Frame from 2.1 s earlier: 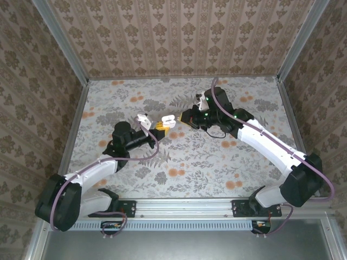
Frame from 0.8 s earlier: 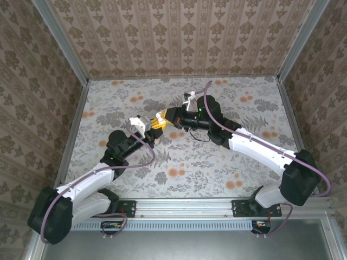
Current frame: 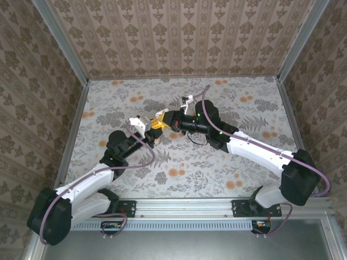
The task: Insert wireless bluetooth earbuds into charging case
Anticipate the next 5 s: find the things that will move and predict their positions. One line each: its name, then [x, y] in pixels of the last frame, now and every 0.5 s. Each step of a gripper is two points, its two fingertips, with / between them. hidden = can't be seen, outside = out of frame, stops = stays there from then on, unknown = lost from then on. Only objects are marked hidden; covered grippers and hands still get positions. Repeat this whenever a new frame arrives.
robot's right gripper: [159, 118]/[159, 119] [163, 120]/[165, 122] [166, 119]/[170, 121] [162, 121]/[164, 122] [159, 123]/[161, 124] [162, 120]/[164, 121] [164, 120]/[166, 121] [185, 103]/[189, 104] [185, 106]/[191, 104] [188, 107]/[194, 104] [191, 110]/[197, 107]

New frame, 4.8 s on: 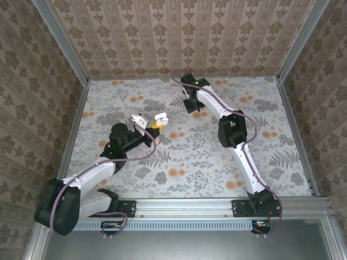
white charging case: [161, 119] [162, 120] [162, 119] [163, 120] [168, 121] [171, 121] [172, 121] [173, 122] [175, 123] stops
white earbud: [159, 121] [160, 122] [160, 121] [161, 122] [165, 123] [168, 123] [170, 123] [171, 123] [172, 124] stops
white earbud: hidden hidden [199, 117] hidden hidden hidden hidden [177, 120] [177, 122] [178, 124] [179, 124]
robot's left gripper: [160, 123]/[161, 124] [160, 124]/[161, 125] [161, 124]/[161, 125] [160, 123]/[161, 124] [166, 127]/[167, 128] [171, 123]/[171, 124] [172, 124]/[173, 125] [173, 124]/[173, 126] [174, 126]/[175, 127] stops
robot's right gripper: [191, 109]/[197, 106] [191, 110]/[196, 108] [193, 111]/[196, 109] [191, 115]/[193, 115] [195, 104]/[196, 104] [185, 108]/[186, 107] [176, 114]/[177, 113] [177, 118]/[178, 117] [177, 121]/[177, 120] [179, 122]/[179, 121] [181, 124]/[181, 123]

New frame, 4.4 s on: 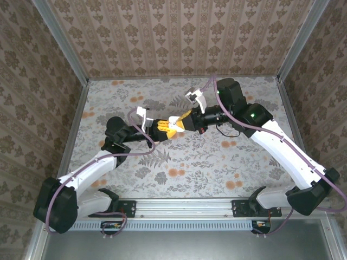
white charging case: [176, 124] [177, 124] [177, 123] [178, 123] [178, 123] [178, 122] [178, 122] [178, 122] [178, 123] [180, 125] [179, 131]
white earbud: [177, 124] [179, 124] [180, 124] [182, 123] [182, 124] [181, 124] [181, 124] [181, 124] [182, 125] [184, 127] [185, 128]
robot's right gripper: [178, 122]/[178, 121] [181, 124]/[181, 123] [180, 126]/[183, 122] [183, 123]/[187, 118] [183, 125]/[185, 122] [180, 125]/[182, 123] [181, 124]/[183, 122] [182, 125]/[184, 123] [185, 123]/[187, 121] [194, 111]/[197, 111] [182, 118]/[183, 118]

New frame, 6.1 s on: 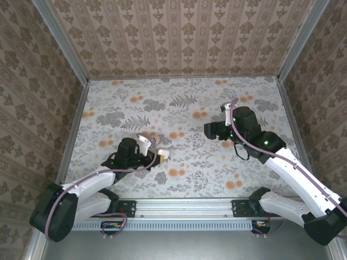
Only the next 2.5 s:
robot's left gripper: [161, 156]/[162, 156] [158, 158]/[161, 159] [146, 140]/[157, 144] [113, 113]/[132, 114] [105, 114]/[124, 114] [104, 130]/[123, 129]
robot's right gripper: [206, 125]/[223, 121] [225, 127]/[247, 127] [238, 126]/[259, 127] [246, 120]/[266, 124] [238, 120]/[257, 123] [236, 119]/[255, 121]

